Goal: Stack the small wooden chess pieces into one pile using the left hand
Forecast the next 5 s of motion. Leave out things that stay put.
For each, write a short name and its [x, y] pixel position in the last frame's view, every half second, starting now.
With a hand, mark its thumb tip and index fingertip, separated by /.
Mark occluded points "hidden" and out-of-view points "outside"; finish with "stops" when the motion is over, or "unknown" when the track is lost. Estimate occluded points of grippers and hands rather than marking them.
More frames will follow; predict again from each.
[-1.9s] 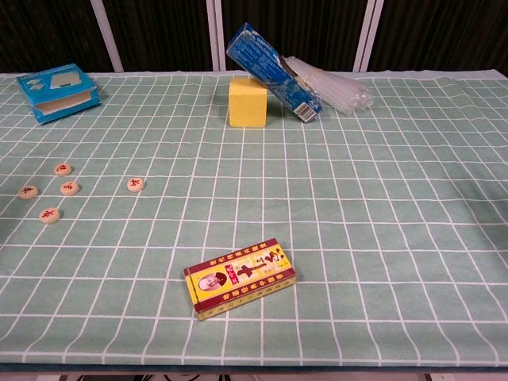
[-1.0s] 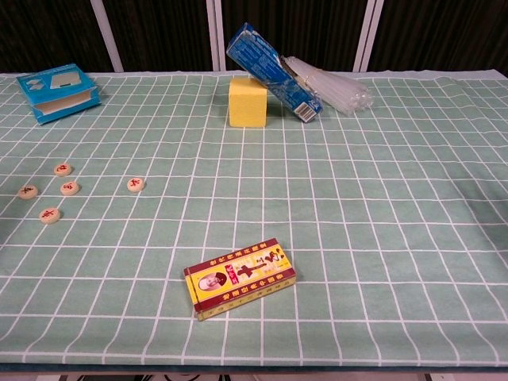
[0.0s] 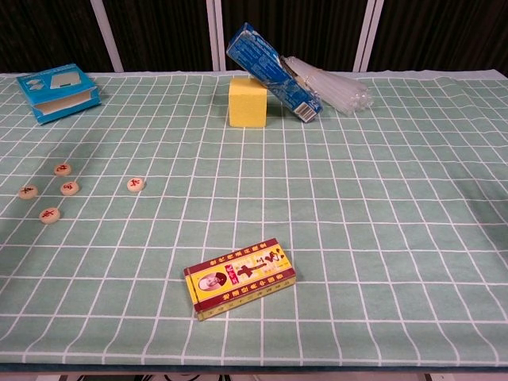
round wooden chess piece: [63, 169] [63, 169] [63, 169] [63, 169] [63, 169] [64, 169] [64, 167] [64, 172] [66, 183] stops
left robot hand: outside [14, 156]/[33, 120] [37, 166]/[51, 140] [50, 171]/[62, 152] [56, 175]/[66, 160] [60, 176]/[69, 162] [61, 175]/[69, 161] [59, 179]/[68, 165] [61, 190]/[72, 175] stops

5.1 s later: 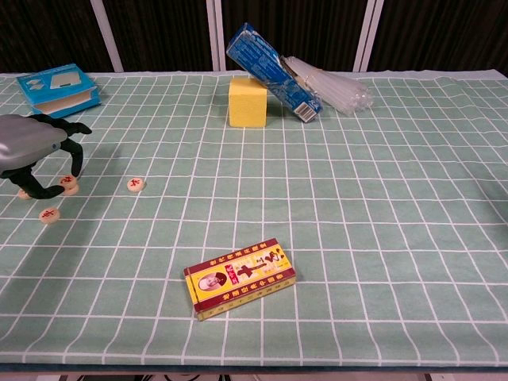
round wooden chess piece: [28, 192] [28, 192] [28, 192] [28, 192] [28, 192] [28, 191] [29, 191] [25, 181] [42, 163] [59, 172] [63, 175]
left robot hand: [63, 188]/[75, 175] [64, 192]/[76, 179] [55, 183]/[73, 164] [15, 190]/[31, 172] [21, 198]/[34, 182] [24, 198]/[35, 184] [26, 200]/[37, 185] [23, 189]/[34, 174] [40, 171]/[52, 156] [56, 180]/[67, 167] [60, 183]/[72, 168]

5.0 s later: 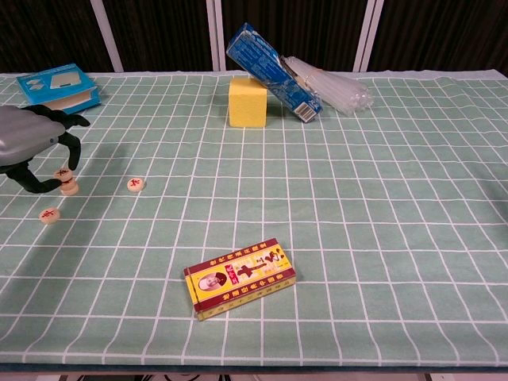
round wooden chess piece: [136, 184] [136, 184] [136, 184] [136, 184] [136, 184] [136, 184] [135, 186] [132, 180] [87, 166] [62, 168] [65, 170]
left robot hand: [60, 183]/[72, 168] [60, 184]/[73, 169] [60, 184]/[73, 169] [75, 180]/[92, 160] [110, 186]/[126, 164] [131, 195]/[143, 178] [132, 195]/[142, 180] [129, 188]/[139, 175] [85, 175]/[95, 161] [58, 177]/[70, 162] [61, 179]/[73, 165]

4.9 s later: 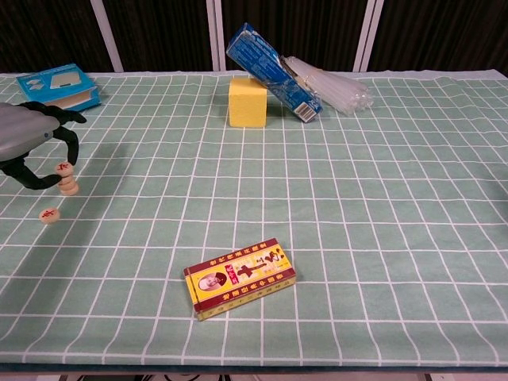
left robot hand: [60, 178]/[72, 164] [64, 181]/[75, 167] [60, 181]/[72, 166] [56, 178]/[70, 163] [17, 176]/[35, 153] [12, 206]/[33, 176] [28, 217]/[49, 187] [39, 219]/[61, 188] [42, 220]/[63, 190] [41, 223]/[61, 193] [41, 224]/[58, 198]

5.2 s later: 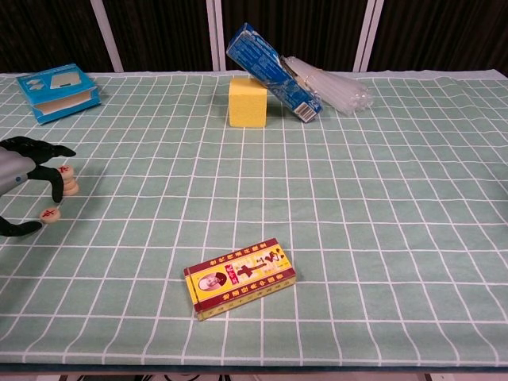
round wooden chess piece: [50, 215] [52, 214] [53, 213] [52, 212] [50, 191] [49, 162] [54, 156] [56, 163] [59, 165] [60, 166] [63, 168]
left robot hand: [41, 225]/[57, 201] [44, 221]/[58, 202] [47, 221]/[60, 202] [47, 219]/[59, 203] [44, 199]/[56, 181] [45, 171]/[55, 153] [49, 164]/[59, 147] [51, 171]/[60, 154] [54, 173]/[63, 156] stops

